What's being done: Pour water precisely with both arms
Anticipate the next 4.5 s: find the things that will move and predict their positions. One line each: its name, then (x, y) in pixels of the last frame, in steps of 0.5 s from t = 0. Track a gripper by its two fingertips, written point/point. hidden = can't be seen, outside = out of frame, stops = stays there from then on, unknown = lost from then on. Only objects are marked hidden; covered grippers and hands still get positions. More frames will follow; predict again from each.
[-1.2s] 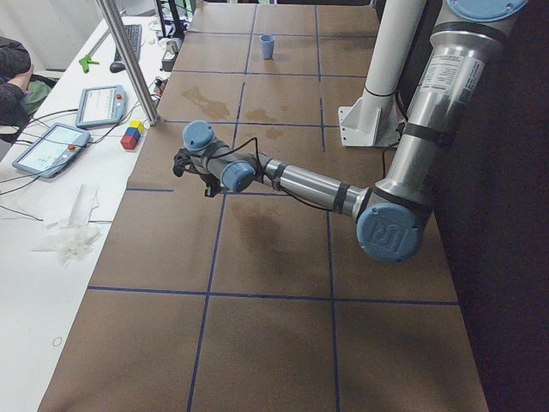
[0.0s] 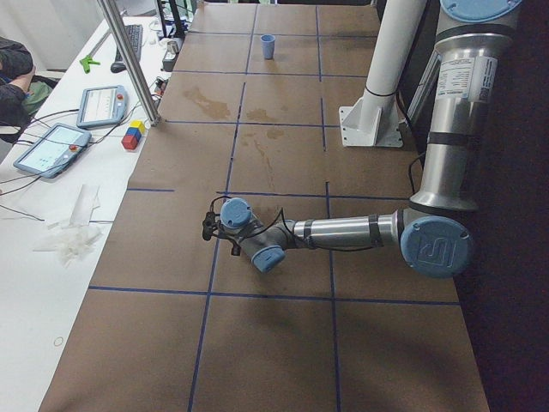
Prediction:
robot's left gripper: (239, 243)/(239, 242) (244, 242)/(244, 241) (243, 243)/(245, 231) (233, 252)/(239, 228) (217, 264)/(228, 239) (225, 281)/(236, 252) (239, 294)/(248, 263) (243, 297)/(251, 266) stops

